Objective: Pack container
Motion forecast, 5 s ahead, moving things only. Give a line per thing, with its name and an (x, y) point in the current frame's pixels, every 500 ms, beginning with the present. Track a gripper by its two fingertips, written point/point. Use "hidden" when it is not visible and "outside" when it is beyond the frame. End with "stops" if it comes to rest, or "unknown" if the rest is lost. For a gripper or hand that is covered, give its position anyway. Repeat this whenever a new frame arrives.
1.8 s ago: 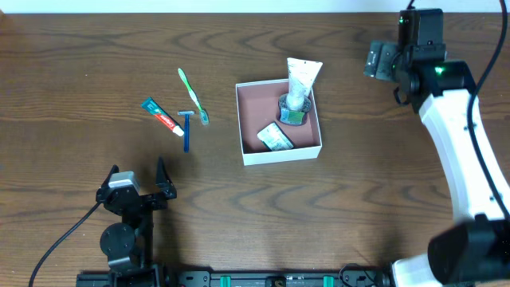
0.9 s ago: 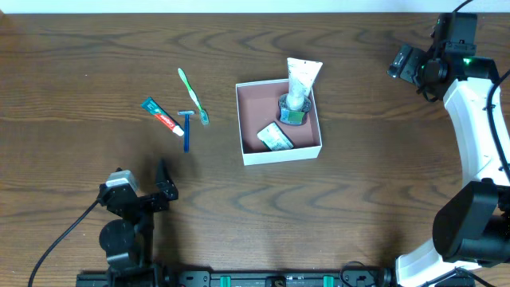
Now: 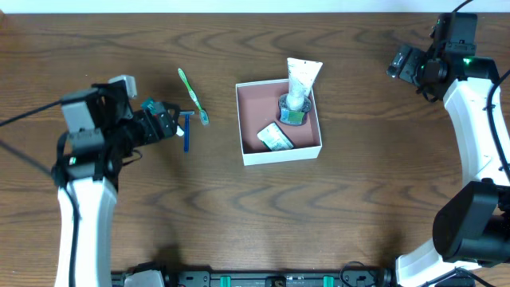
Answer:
Colgate toothpaste tube: (163, 116) (163, 116) (163, 116) (163, 116) (163, 116) (163, 116) (161, 118) (159, 120) (158, 123) (160, 122) (189, 98)
robot's left gripper: (143, 114)/(178, 108) (148, 114)/(177, 97) (126, 105)/(157, 83) (145, 119)/(174, 98) (155, 128)/(177, 110) (155, 128)/(172, 115) (155, 135)/(172, 122) (156, 134)/(173, 122) (161, 131)/(168, 127) (163, 136)/(165, 135) (189, 103)/(191, 103)

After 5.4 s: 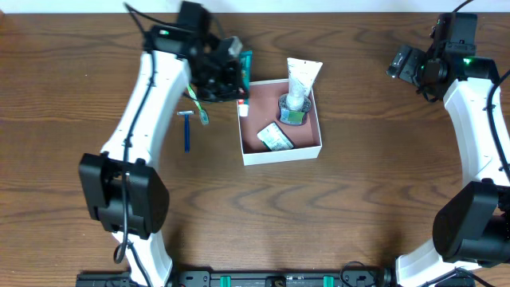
Colgate toothpaste tube: (245, 83) (246, 100) (247, 117) (249, 130) stops
blue disposable razor: (186, 130) (186, 130) (186, 130) (186, 130) (186, 130) (186, 130) (184, 131) (182, 132) (183, 122) (229, 96) (243, 105)
robot's left gripper: (248, 94)/(251, 94) (259, 110)/(264, 109) (249, 113)/(268, 110) (183, 99)/(201, 93) (169, 130)/(187, 127) (174, 135)/(192, 132) (177, 139)/(194, 137) (184, 138)/(186, 138) (186, 130)/(187, 130) (234, 102)/(235, 102) (254, 108)/(255, 108)

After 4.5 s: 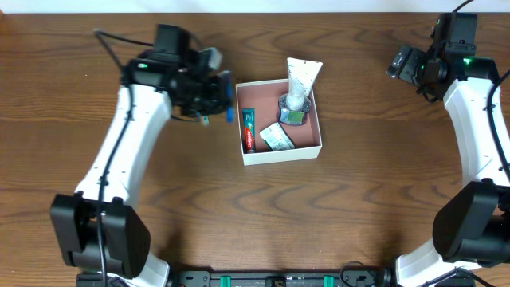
blue disposable razor: (229, 96) (243, 105) (256, 116) (258, 127) stops
robot's left gripper: (234, 102)/(235, 102) (254, 108)/(255, 108) (258, 116)/(263, 116) (242, 109)/(257, 108) (180, 81)/(195, 76) (181, 88)/(195, 84) (189, 91)/(202, 87) (192, 96)/(205, 92) (194, 98)/(204, 95) (197, 99)/(201, 98) (197, 103)/(199, 102)

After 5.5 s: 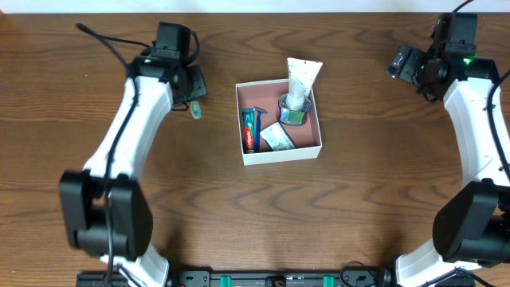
green toothbrush: (190, 87) (233, 107) (257, 118) (262, 124) stops
robot's left gripper: (191, 89)/(193, 89) (233, 112)/(235, 112) (263, 120)/(266, 120) (256, 124)/(274, 122) (250, 126)/(272, 124) (183, 98)/(231, 98) (77, 140)/(139, 130) (54, 155)/(110, 135) (101, 151)/(150, 144) (112, 156)/(159, 152) (125, 162)/(168, 158)

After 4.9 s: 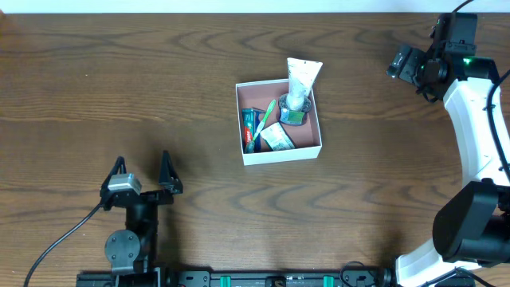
robot's right gripper: (396, 64)/(433, 81) (396, 64)/(433, 81) (396, 64)/(433, 81) (396, 64)/(433, 81) (399, 61)/(436, 79) (442, 43)/(488, 66) (398, 99)/(436, 114) (381, 137)/(417, 142) (376, 151)/(415, 151) (376, 154)/(415, 155) (369, 161)/(411, 157)

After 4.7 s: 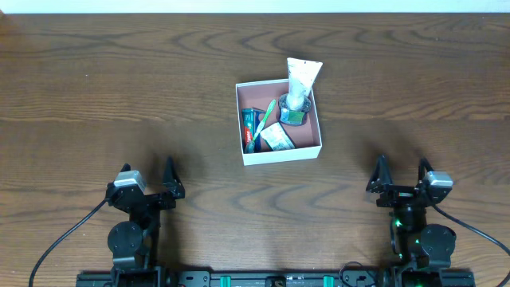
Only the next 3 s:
robot's right gripper: (381, 155)/(420, 159) (371, 162)/(413, 157) (376, 160)/(419, 158) stops

